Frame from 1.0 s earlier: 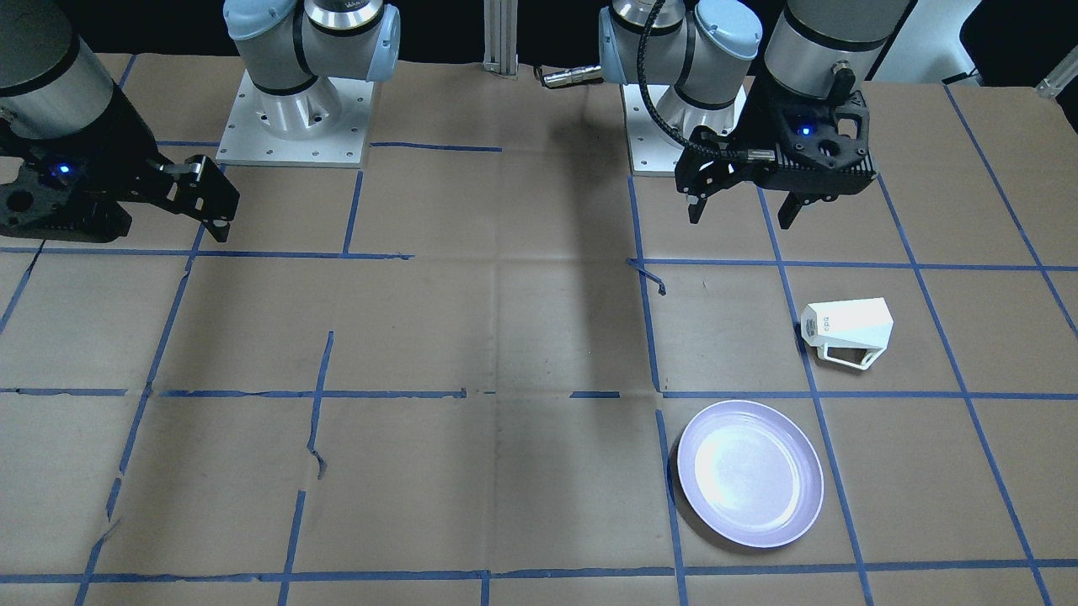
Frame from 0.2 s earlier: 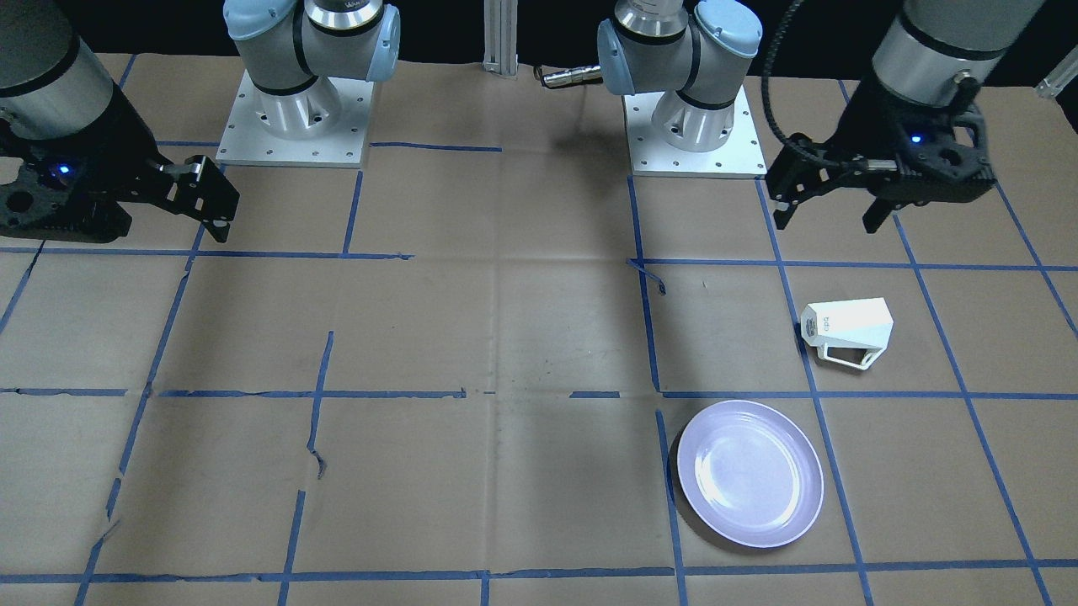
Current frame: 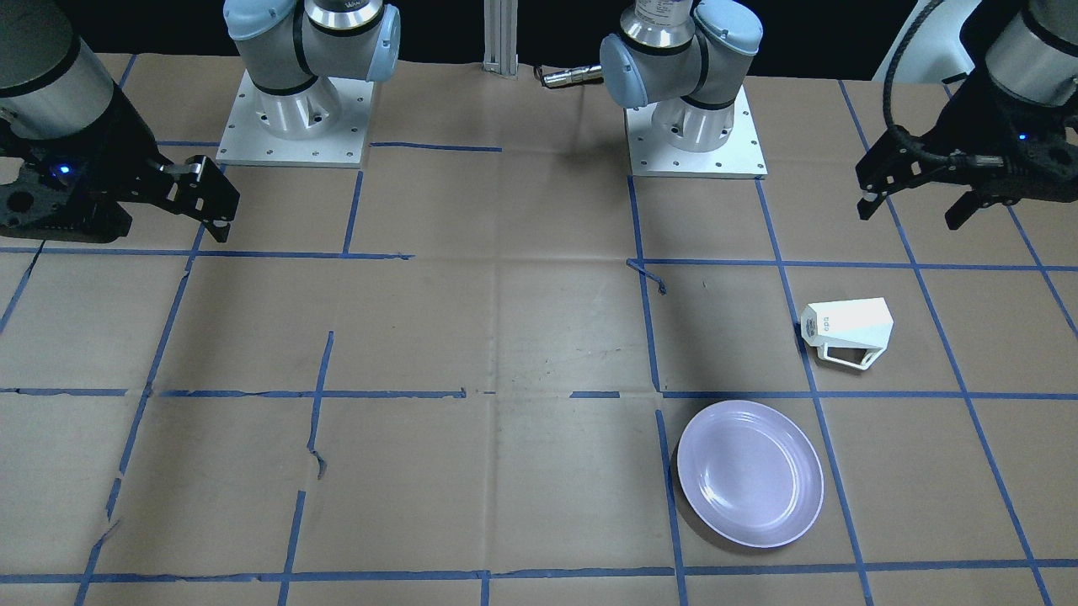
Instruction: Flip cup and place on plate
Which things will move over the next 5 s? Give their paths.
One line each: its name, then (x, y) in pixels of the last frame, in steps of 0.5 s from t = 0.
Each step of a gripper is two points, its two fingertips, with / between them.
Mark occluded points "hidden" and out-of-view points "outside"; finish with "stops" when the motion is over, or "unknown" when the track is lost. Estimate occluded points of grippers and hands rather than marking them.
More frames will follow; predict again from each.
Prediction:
white faceted cup: (847, 328) (847, 328) (847, 328) (847, 328) (847, 328) (848, 327) (850, 325) (848, 347) (844, 375) (841, 404) (781, 434)
robot's left gripper: (941, 226)/(860, 217) (1017, 227)/(944, 211) (1017, 259)/(965, 240) (975, 301)/(942, 279) (903, 327)/(884, 303) (868, 332)/(858, 313) (858, 316)/(857, 313) (897, 308)/(896, 307) (894, 327)/(891, 326) (810, 384)/(807, 383) (744, 416)/(741, 415)

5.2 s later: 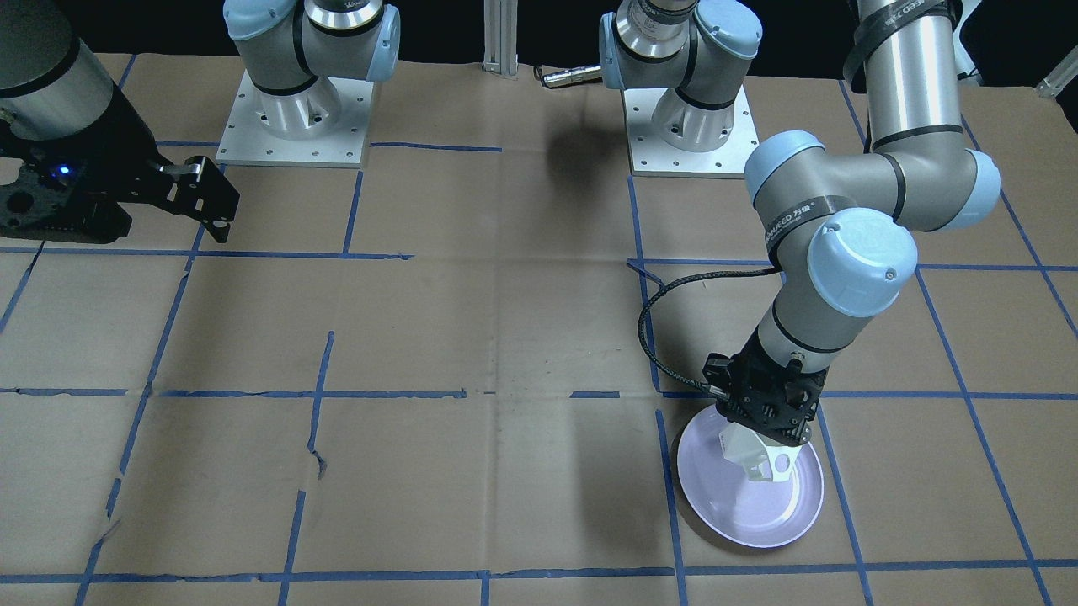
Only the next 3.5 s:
robot's left gripper: (737, 419)/(734, 418) (732, 424)/(729, 422) (741, 428)/(738, 427) (739, 430)/(736, 429) (742, 433)/(724, 425) (772, 417)/(705, 394) (755, 330)/(677, 316) (743, 244)/(660, 231)

